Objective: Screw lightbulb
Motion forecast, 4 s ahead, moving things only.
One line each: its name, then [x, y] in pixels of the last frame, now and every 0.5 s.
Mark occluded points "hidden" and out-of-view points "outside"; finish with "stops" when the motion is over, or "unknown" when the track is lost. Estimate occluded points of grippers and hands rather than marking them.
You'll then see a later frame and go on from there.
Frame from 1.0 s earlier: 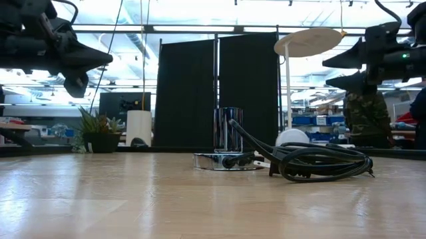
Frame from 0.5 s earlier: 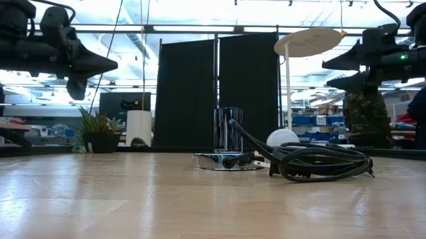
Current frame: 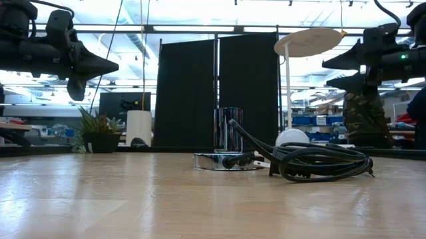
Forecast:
white light bulb: [292, 145] [307, 145] [319, 145] [304, 145] [298, 145] [294, 145] [293, 145] [308, 145] [318, 145]

